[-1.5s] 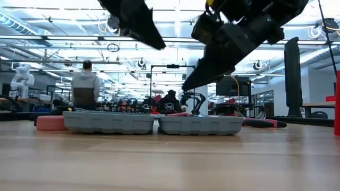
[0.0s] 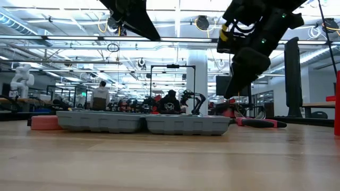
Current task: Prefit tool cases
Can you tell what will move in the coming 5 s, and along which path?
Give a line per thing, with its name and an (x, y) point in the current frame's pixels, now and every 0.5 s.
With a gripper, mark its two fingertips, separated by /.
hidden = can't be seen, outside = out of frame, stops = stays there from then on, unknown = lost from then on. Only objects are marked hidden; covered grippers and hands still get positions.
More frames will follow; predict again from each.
gray plastic tool case: (143, 123) (143, 123) (143, 123) (146, 124) (148, 124) (153, 124) (159, 124) (159, 124) (162, 124) stops
hex key set in pink holder: (227, 110) (236, 114) (244, 119) stops
pink-handled hammer: hidden hidden hidden hidden (208, 118) (212, 118) (217, 117) (218, 112) (219, 116) stops
robot's left gripper: (156, 38)/(159, 36) (145, 54)/(147, 54) (146, 103)/(149, 107) (147, 113)/(151, 116) (146, 113)/(152, 116) (146, 113)/(152, 116) (146, 114)/(152, 116) (145, 114)/(152, 116) (146, 113)/(153, 114) (145, 116)/(152, 117) (145, 115)/(152, 117)
robot's right gripper: (226, 98)/(225, 98) (208, 96)/(207, 96) (200, 101)/(202, 101) (195, 117)/(198, 116) (200, 115)/(205, 114) (201, 129)/(206, 127) (204, 117)/(208, 115) (206, 123)/(211, 121) (199, 108)/(203, 106) (200, 105)/(204, 104) (202, 114)/(208, 113)

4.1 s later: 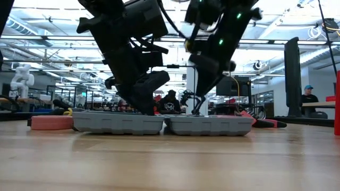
gray plastic tool case: (163, 124) (163, 124) (163, 124) (160, 124) (157, 124) (157, 124) (155, 124) (160, 124) (166, 125) (175, 125) (183, 126)
pink-handled hammer: (219, 118) (219, 118) (219, 118) (218, 116) (216, 115) (214, 118) (214, 118) (219, 115) (224, 113) (227, 115) (229, 117)
robot's left gripper: (146, 112)/(153, 114) (145, 116)/(152, 117) (145, 116)/(152, 117) (145, 116)/(152, 118) (146, 116)/(152, 118) (145, 115)/(152, 118) (143, 117)/(148, 120) (145, 117)/(150, 120) (147, 117)/(152, 119) (146, 116)/(152, 118) (143, 122)/(148, 124)
robot's right gripper: (198, 95)/(203, 94) (200, 111)/(205, 110) (202, 114)/(207, 113) (201, 124)/(207, 123) (206, 119)/(206, 119) (210, 98)/(210, 98) (212, 109)/(206, 107) (211, 126)/(205, 121) (220, 98)/(216, 97) (221, 110)/(221, 111) (220, 114)/(220, 111)

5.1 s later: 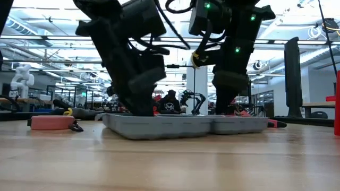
gray plastic tool case: (184, 126) (185, 126) (185, 127) (187, 124) (189, 121) (191, 120) (190, 121) (189, 123) (187, 123) (183, 120) (178, 117)
robot's left gripper: (145, 122)/(151, 123) (155, 90)/(161, 88) (153, 108)/(158, 110) (156, 123)/(162, 125) (157, 124)/(163, 126) (157, 124)/(163, 125) (157, 124)/(163, 126) (160, 122)/(166, 124) (159, 122)/(164, 125) (156, 124)/(161, 127) (153, 127)/(158, 130)
robot's right gripper: (217, 112)/(218, 109) (216, 96)/(215, 96) (207, 111)/(206, 111) (211, 139)/(210, 137) (210, 120)/(210, 119) (213, 121)/(211, 118) (223, 138)/(220, 133) (220, 117)/(220, 116) (214, 105)/(214, 105) (207, 134)/(207, 134) (198, 127)/(198, 127)

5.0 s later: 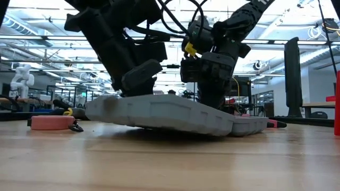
gray plastic tool case: (178, 117) (169, 123) (154, 126) (153, 127) (155, 127) (153, 127) (149, 126) (149, 126) (152, 126) stops
pink tape measure: (52, 123) (52, 123) (6, 118) stops
pink-handled hammer: (226, 118) hidden hidden hidden hidden hidden (155, 117) (170, 114) (181, 112) stops
robot's left gripper: (153, 127)/(158, 130) (158, 124)/(164, 126) (161, 118)/(167, 120) (141, 115)/(144, 118) (136, 125)/(140, 127) (142, 124)/(145, 125) (138, 126)/(140, 127) (134, 127)/(136, 129) (148, 120)/(149, 120) (161, 74)/(162, 73) (145, 43)/(147, 42)
robot's right gripper: (198, 127)/(198, 127) (196, 117)/(196, 117) (185, 111)/(185, 111) (197, 108)/(197, 108) (212, 114)/(212, 114) (209, 133)/(209, 133) (196, 119)/(196, 119) (187, 103)/(187, 103) (177, 74)/(177, 74) (190, 93)/(190, 93) (180, 96)/(185, 99)

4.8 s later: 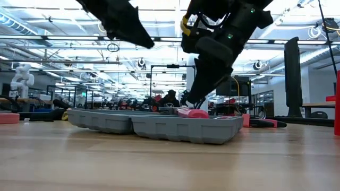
gray plastic tool case: (155, 126) (150, 125) (144, 124) (149, 123) (170, 123) (171, 122) (169, 122) (167, 123) stops
robot's left gripper: (151, 45)/(153, 44) (142, 47)/(144, 46) (141, 48)/(143, 47) (140, 50)/(142, 49) (138, 53)/(140, 53) stops
robot's right gripper: (189, 100)/(191, 102) (177, 106)/(182, 108) (163, 111)/(169, 113) (160, 119)/(165, 120) (164, 100)/(164, 100) (167, 101)/(168, 101) (165, 118)/(168, 116) (163, 111)/(163, 111) (169, 85)/(169, 85) (176, 100)/(175, 101) (180, 115)/(180, 115)

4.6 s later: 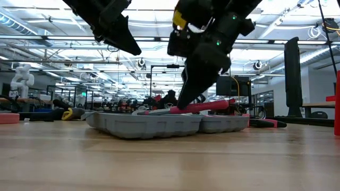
gray plastic tool case: (167, 125) (166, 124) (165, 124) (163, 123) (160, 121) (162, 122) (164, 122) (166, 122) (169, 121) (171, 121) (173, 120)
pink-handled hammer: (181, 109) (177, 109) (173, 109) (170, 109) (170, 111) (183, 108) (197, 105) (202, 107) (203, 111) (204, 115) (209, 116)
robot's left gripper: (138, 53)/(140, 52) (138, 53)/(140, 52) (138, 53)/(140, 52) (138, 53)/(140, 53) (138, 53)/(140, 52) (137, 53)/(140, 53) (138, 53)/(140, 53) (138, 57)/(140, 57) (152, 100)/(154, 101) (151, 116)/(153, 118) (151, 118)/(153, 120)
robot's right gripper: (179, 108)/(177, 108) (181, 111)/(180, 111) (189, 87)/(189, 87) (186, 100)/(180, 98) (178, 120)/(175, 117) (191, 92)/(189, 91) (206, 109)/(207, 108) (209, 94)/(212, 96) (190, 89)/(192, 90) (190, 124)/(194, 122) (188, 131)/(189, 131)

